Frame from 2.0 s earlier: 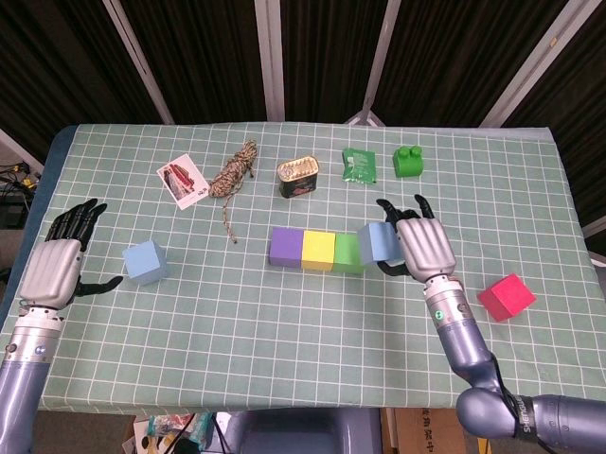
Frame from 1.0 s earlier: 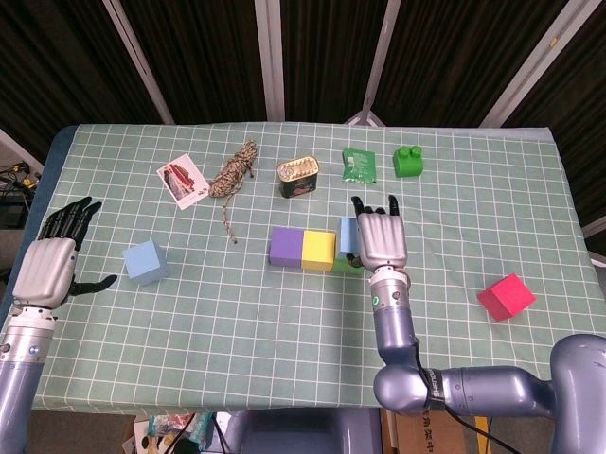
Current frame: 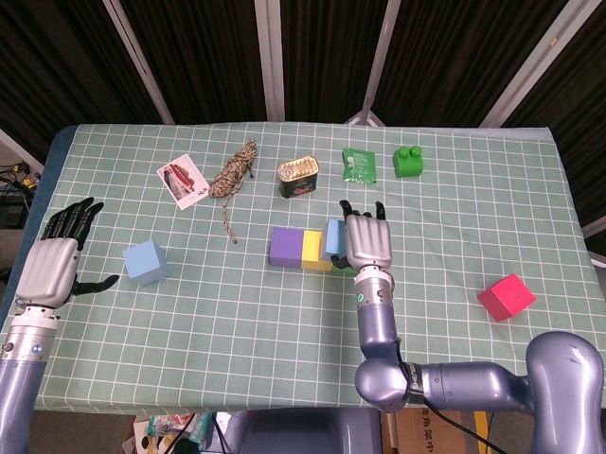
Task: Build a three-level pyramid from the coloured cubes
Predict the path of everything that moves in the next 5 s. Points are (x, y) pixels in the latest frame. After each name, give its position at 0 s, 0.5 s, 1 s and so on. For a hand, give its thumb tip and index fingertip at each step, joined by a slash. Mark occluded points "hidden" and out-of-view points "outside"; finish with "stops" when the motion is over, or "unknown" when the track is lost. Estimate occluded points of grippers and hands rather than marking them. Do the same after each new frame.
robot's right hand: (344, 240) (339, 239) (339, 237) (340, 239) (341, 238) (340, 240) (340, 240) (338, 238) (338, 233) (337, 228) (340, 235)

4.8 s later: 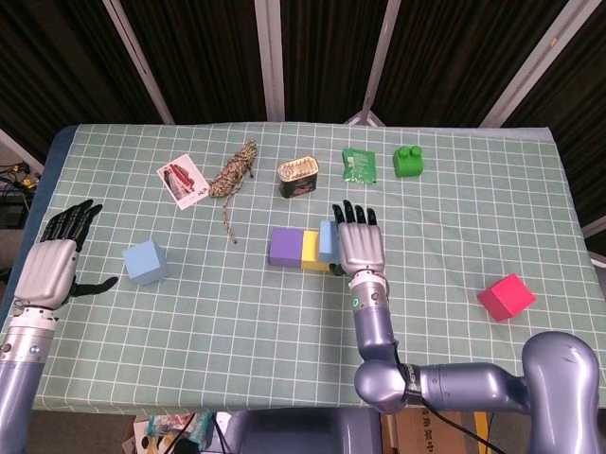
light blue cube: (146, 262) (146, 262) (146, 262) (146, 262) (146, 262) (146, 262) (146, 262) (146, 262) (154, 256) (175, 243) (217, 229)
left robot hand: (117, 278)/(102, 205) (116, 278)/(100, 205) (121, 281)/(107, 209) (123, 284)/(114, 213) (129, 289)/(122, 222) (134, 286)/(124, 222) (134, 282)/(119, 220) (142, 281)/(128, 224) (151, 274)/(140, 220) (168, 259)/(168, 205) (207, 244)/(219, 188)
right robot hand: (330, 265)/(334, 204) (346, 271)/(346, 208) (419, 292)/(427, 227) (464, 304)/(477, 239) (472, 309)/(487, 241) (469, 308)/(485, 240) (467, 307)/(484, 239) (465, 310)/(479, 242) stops

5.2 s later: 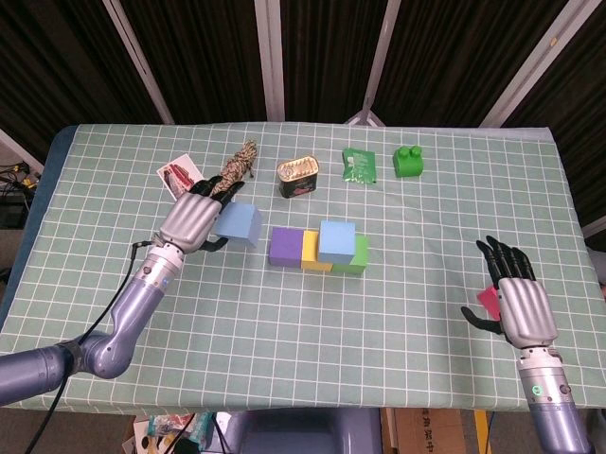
light blue cube: (239, 224) (266, 219) (269, 224) (278, 228) (288, 232) (295, 234) (296, 236) (300, 236) stops
left robot hand: (227, 238)/(243, 183) (254, 233)/(269, 177) (258, 236)/(277, 181) (267, 240)/(287, 185) (277, 244)/(298, 191) (283, 246)/(307, 193) (284, 247)/(311, 195) (288, 248)/(313, 196) (290, 249)/(313, 196) stops

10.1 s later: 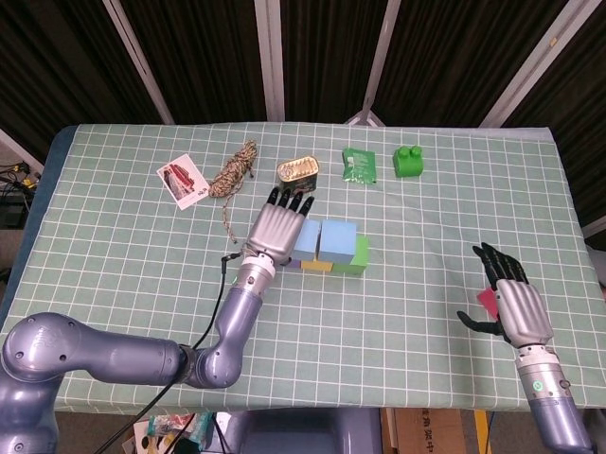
left robot hand: (291, 259)/(313, 197) (260, 264)/(280, 196) (194, 282)/(205, 210) (135, 319)/(135, 248) (117, 323)/(112, 253) (117, 321)/(113, 251) (113, 317)/(107, 247) (115, 317)/(110, 247) (119, 319)/(114, 249) stops
right robot hand: (457, 311)/(472, 247) (457, 314)/(471, 249) (455, 317)/(468, 252) (452, 324)/(460, 258) (452, 329)/(458, 263) (454, 330)/(459, 266) (464, 319)/(466, 257) (486, 301)/(498, 242) (493, 306)/(505, 250) (497, 307)/(512, 252) (499, 309)/(515, 254)

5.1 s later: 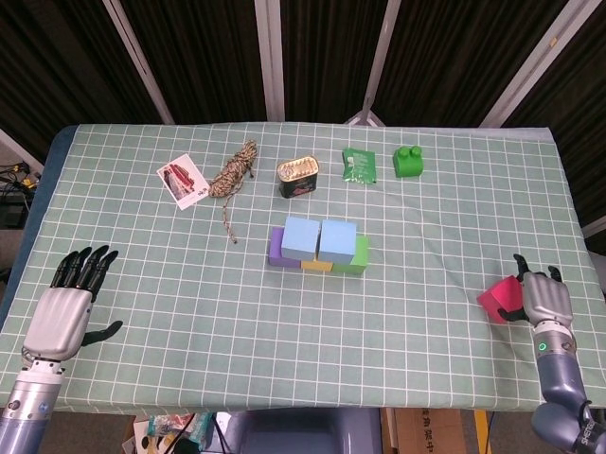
red cube: (505, 299) (473, 301) (441, 301) (436, 289) (443, 280) (444, 279) (444, 279) (444, 279) (445, 277) (445, 268) (446, 258)
right robot hand: (499, 309)/(515, 254) (472, 315)/(474, 256) (444, 317)/(432, 257) (438, 306)/(418, 250) (447, 300)/(428, 244) (451, 304)/(440, 246) (444, 300)/(446, 242) (442, 299)/(448, 241) (443, 293)/(450, 237) (445, 283)/(452, 225) (446, 276)/(452, 212)

